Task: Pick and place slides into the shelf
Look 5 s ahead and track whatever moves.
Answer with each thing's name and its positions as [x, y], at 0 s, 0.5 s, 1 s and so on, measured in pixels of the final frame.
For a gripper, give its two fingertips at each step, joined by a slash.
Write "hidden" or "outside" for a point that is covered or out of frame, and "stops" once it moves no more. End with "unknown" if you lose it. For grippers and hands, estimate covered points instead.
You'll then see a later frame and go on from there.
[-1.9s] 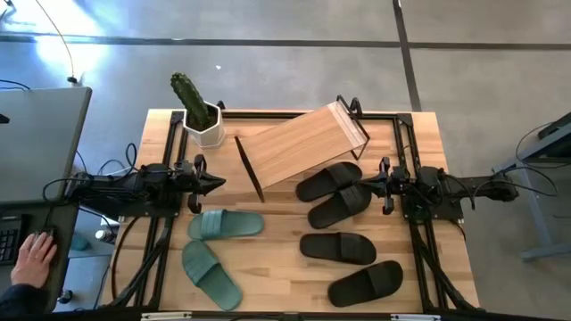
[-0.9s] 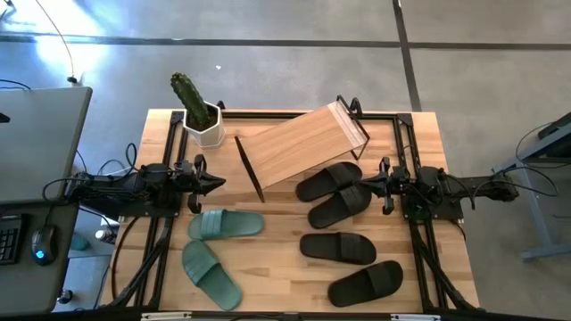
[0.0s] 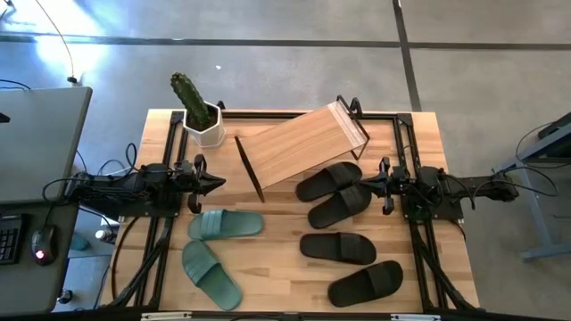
robot's right gripper: [358, 183]/[358, 183] [358, 180]/[358, 180] [379, 155]/[379, 155] [429, 145]/[429, 145] [355, 180]/[355, 180] [353, 238]/[353, 238] [374, 298]/[374, 298] [375, 291]/[379, 290] [371, 293]/[380, 291] [370, 292]/[379, 290] [378, 296]/[383, 295]

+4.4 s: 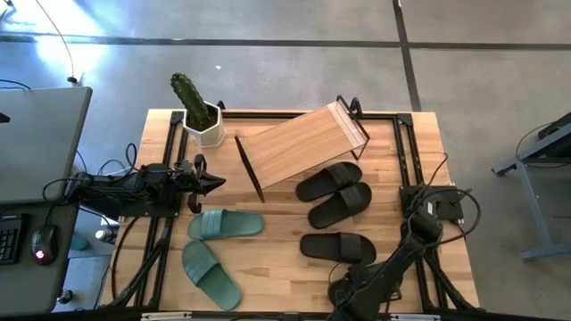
black slide sandal: [366, 284] [366, 284] [365, 287] [360, 295] [347, 311] [325, 271] [325, 166] [330, 119] [327, 124] [324, 128] [324, 132]
black slide sandal: [338, 248] [338, 248] [338, 248] [332, 247] [322, 246] stops
robot's right gripper: [370, 292]/[379, 291] [376, 295]/[382, 294] [381, 298]/[386, 298] [379, 296]/[379, 296] outside [329, 258]/[329, 258] [338, 137]/[338, 137] [349, 82]/[349, 82] [336, 105]/[336, 105] [333, 115]/[333, 115] [333, 118]/[333, 118]

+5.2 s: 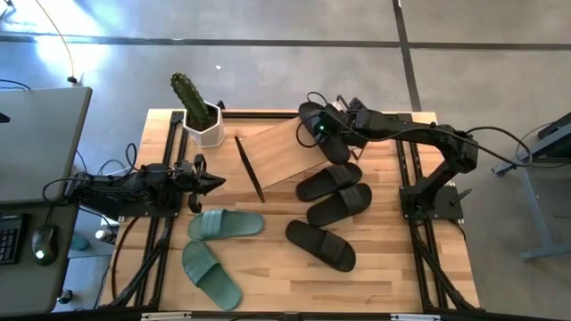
robot's left gripper: [226, 181]/[226, 181] [226, 181]/[226, 181] [225, 181]/[225, 181] [221, 172]/[221, 172] [198, 173]/[198, 173] [252, 205]/[252, 206] [299, 234]/[299, 235] [316, 259]/[316, 259] [317, 248]/[320, 257] [319, 251]/[323, 260] [315, 248]/[319, 257]
robot's right gripper: [333, 121]/[333, 121] [332, 123]/[332, 122] [331, 124]/[335, 119] [332, 116]/[337, 112] [344, 109]/[349, 105] [361, 135]/[367, 132] [380, 159]/[384, 157] [384, 168]/[388, 166] stops

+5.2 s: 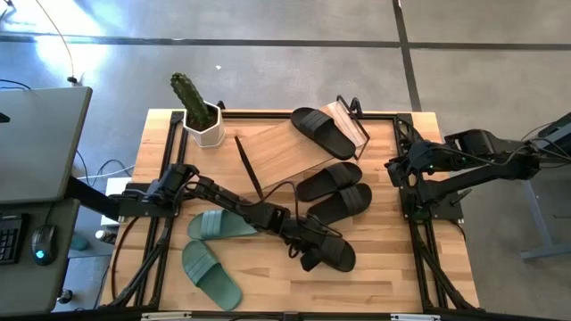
black slide sandal: [322, 246] [324, 246] [326, 245] [328, 246] [336, 248] [327, 186] [295, 134] [278, 127] [279, 133] [277, 136] [278, 138]
robot's left gripper: [318, 249]/[321, 257] [322, 254]/[326, 262] [325, 253]/[328, 258] [332, 259]/[332, 259] [338, 266]/[338, 267] [339, 216]/[339, 216] [303, 133]/[303, 133] [287, 117]/[287, 117] [294, 128]/[294, 128] [285, 127]/[285, 127] [291, 131]/[291, 131]
robot's right gripper: [384, 165]/[388, 162] [384, 165]/[388, 162] [384, 164]/[388, 161] [384, 164]/[388, 161] [384, 164]/[388, 161] [381, 159]/[385, 156] [380, 155]/[384, 152] [379, 155]/[383, 152] [379, 159]/[383, 155] stops

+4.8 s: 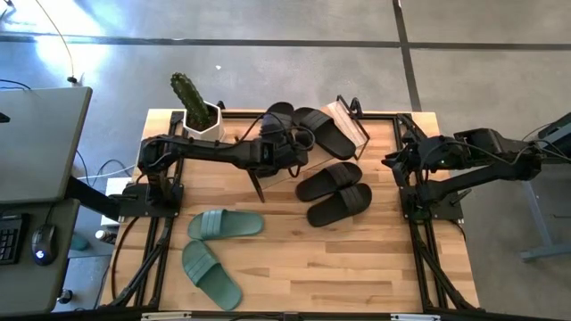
black slide sandal: [277, 137] [279, 140] [284, 141] [292, 139] stops
robot's left gripper: [289, 130]/[289, 130] [291, 132]/[294, 132] [295, 132]/[303, 132] [295, 128]/[304, 130] [295, 127]/[305, 130] [278, 125]/[285, 133] [270, 137]/[274, 147] [268, 138]/[271, 148] [272, 137]/[275, 147] [272, 137]/[275, 147] [271, 132]/[276, 142]
robot's right gripper: [380, 162]/[384, 158] [380, 163]/[383, 159] [380, 163]/[384, 159] [382, 163]/[386, 160] [384, 164]/[387, 160] [366, 149]/[368, 143] [338, 125]/[340, 119] [328, 126]/[328, 120] [323, 125]/[324, 119] [326, 119]/[326, 119] [330, 117]/[330, 117]

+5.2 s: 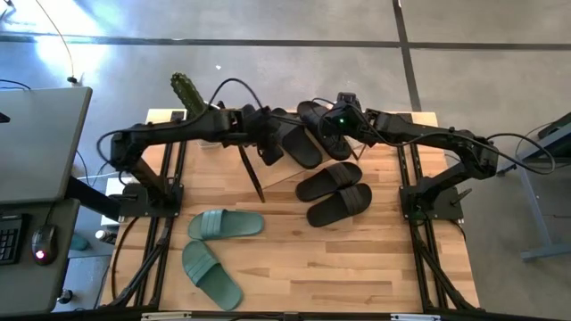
robot's left gripper: [269, 131]/[275, 139] [259, 118]/[266, 124] [255, 106]/[262, 110] [263, 114]/[270, 118] [270, 116]/[277, 120] [273, 113]/[280, 117] [273, 112]/[280, 116] [273, 113]/[280, 117] [272, 114]/[279, 118] [265, 110]/[273, 114] [264, 113]/[270, 118]
robot's right gripper: [328, 118]/[328, 118] [326, 121]/[326, 121] [324, 122]/[324, 122] [324, 122]/[324, 122] [332, 118]/[332, 118] [331, 124]/[331, 124] [329, 128]/[330, 125] [327, 129]/[330, 122] [330, 134]/[332, 128] [337, 136]/[339, 129] [356, 156]/[359, 150]

